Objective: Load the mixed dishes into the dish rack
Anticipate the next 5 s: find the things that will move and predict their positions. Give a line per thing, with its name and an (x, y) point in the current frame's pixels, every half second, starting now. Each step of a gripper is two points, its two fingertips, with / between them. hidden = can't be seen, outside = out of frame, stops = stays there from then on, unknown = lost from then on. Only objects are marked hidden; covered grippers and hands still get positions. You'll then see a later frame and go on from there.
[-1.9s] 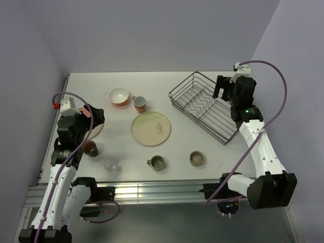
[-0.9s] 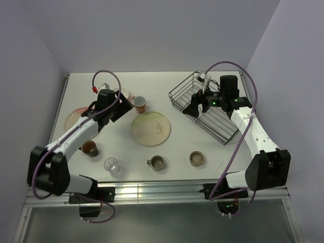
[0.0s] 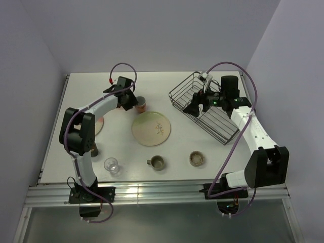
pink mug: (140, 104) (142, 102) (150, 85) (152, 93) (153, 97) (153, 98) (152, 99) (155, 100) (174, 95) (205, 93) (224, 105)
robot's left gripper: (132, 107)/(137, 104) (136, 104)/(137, 104) (144, 87)/(145, 87) (149, 94)/(150, 94) (151, 97)/(151, 97) (151, 96)/(151, 97) (150, 98)/(151, 98) (149, 98)/(151, 99) (143, 98)/(147, 100) (119, 108)/(131, 108) (113, 117)/(127, 116)
robot's right gripper: (184, 110)/(192, 102) (183, 110)/(191, 102) (179, 98)/(184, 96) (169, 89)/(170, 94) (163, 94)/(162, 96) (155, 98)/(154, 100) (152, 95)/(152, 97) (154, 97)/(154, 98) (167, 94)/(167, 94) (206, 91)/(214, 90) (222, 102)/(232, 99)

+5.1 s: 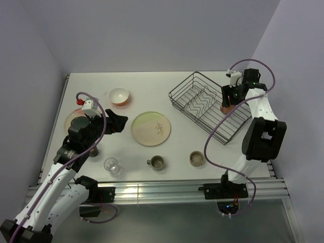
grey-green mug: (157, 162) (157, 162) (157, 162) (157, 162) (157, 162) (157, 162) (157, 162) (157, 162) (157, 162) (157, 162) (159, 155)
robot's left gripper: (112, 117)/(127, 117) (112, 117)/(126, 117) (114, 118)/(128, 117) (114, 118)/(128, 117) (115, 118)/(129, 118) (127, 122)/(137, 122) (152, 143)/(159, 144) (153, 151)/(161, 153) (153, 153)/(160, 156) (153, 155)/(157, 157) (154, 156)/(155, 156)
robot's right gripper: (223, 105)/(233, 102) (223, 111)/(233, 108) (223, 110)/(233, 106) (222, 110)/(234, 106) (222, 105)/(237, 102) (225, 91)/(239, 85) (188, 119)/(196, 109) (186, 123)/(194, 114) (186, 123)/(194, 114) (186, 123)/(194, 114) (186, 125)/(194, 117)

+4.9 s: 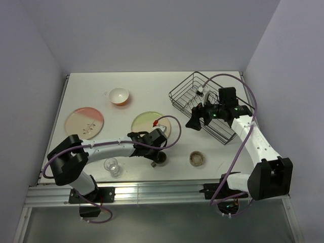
grey-green mug: (159, 159) (154, 133) (159, 115) (159, 113) (158, 111) (161, 111) (168, 109) (201, 98) (215, 107) (218, 114) (220, 118)
robot's left gripper: (155, 156)/(155, 156) (150, 132)/(151, 132) (156, 113)/(156, 113) (158, 110)/(158, 110) (157, 109)/(157, 109) (148, 105)/(150, 105) (128, 101)/(135, 101) (118, 111)/(128, 111) (116, 114)/(127, 115) (115, 117)/(125, 117) (115, 118)/(126, 118)
robot's right gripper: (186, 125)/(194, 116) (179, 121)/(185, 117) (167, 104)/(168, 105) (158, 109)/(157, 110) (156, 109)/(155, 110) (161, 109)/(160, 108) (166, 110)/(168, 108) (196, 100)/(205, 97) (212, 109)/(222, 103) (214, 116)/(224, 110) (215, 121)/(225, 116)

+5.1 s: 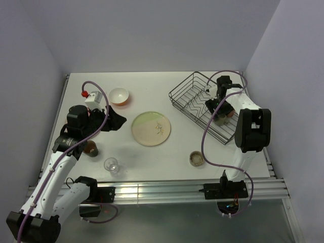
small speckled beige cup: (196, 158) (196, 158) (196, 158) (196, 158) (196, 158) (196, 158) (196, 158) (195, 157) (193, 157) (179, 137) (161, 110)
robot's left gripper: (115, 118)/(125, 118) (113, 118)/(124, 118) (113, 118)/(124, 119) (114, 119)/(125, 119) (160, 133)/(167, 134) (185, 141)/(193, 143) (187, 153)/(194, 156) (186, 153)/(191, 155) (188, 154)/(188, 155) (173, 142)/(173, 142) (159, 112)/(159, 112)
robot's right gripper: (215, 120)/(226, 115) (215, 120)/(226, 115) (214, 121)/(226, 115) (214, 117)/(226, 111) (201, 108)/(212, 100) (205, 102)/(215, 98) (211, 103)/(221, 100) (210, 104)/(220, 101) (210, 104)/(220, 101) (208, 107)/(218, 104) (184, 120)/(186, 105)

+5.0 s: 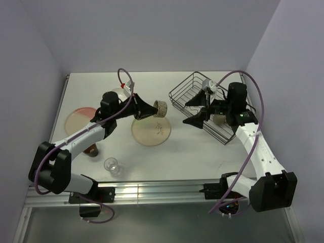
small speckled beige cup: (160, 109) (155, 108) (154, 109) (153, 108) (153, 106) (153, 106) (154, 107) (162, 107) (177, 105) (174, 118) (171, 121)
robot's left gripper: (159, 111)/(159, 111) (157, 109)/(157, 109) (157, 111)/(156, 110) (156, 112)/(156, 111) (156, 108)/(156, 108) (157, 108)/(156, 108) (157, 110)/(155, 107) (153, 109)/(150, 105) (149, 113)/(150, 111) (158, 112)/(160, 111) (165, 116)/(166, 115)
robot's right gripper: (183, 120)/(185, 104) (165, 119)/(165, 100) (156, 121)/(155, 100) (150, 119)/(151, 98) (149, 113)/(152, 94) (148, 114)/(151, 97) (149, 115)/(151, 100) (161, 112)/(163, 98) (173, 109)/(177, 98) (168, 125)/(169, 112) (166, 127)/(168, 114)

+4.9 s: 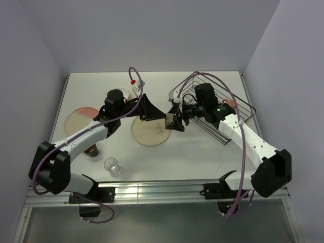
small speckled beige cup: (171, 121) (171, 121) (170, 120) (169, 119) (168, 119) (165, 117) (165, 116) (166, 112) (175, 110) (208, 106) (231, 105)
robot's left gripper: (164, 116)/(166, 115) (165, 113)/(168, 111) (162, 116)/(166, 114) (166, 115)/(167, 114) (166, 116)/(166, 115) (162, 115)/(162, 115) (161, 112)/(161, 112) (160, 110)/(158, 105) (150, 102)/(150, 99) (127, 103)/(137, 102) (116, 110)/(128, 109)
robot's right gripper: (166, 127)/(168, 114) (166, 127)/(168, 114) (165, 126)/(167, 113) (164, 124)/(166, 111) (164, 123)/(166, 110) (162, 123)/(164, 110) (162, 119)/(165, 109) (163, 114)/(167, 106) (171, 112)/(177, 104) (211, 104)/(221, 99) (228, 111)/(238, 106)

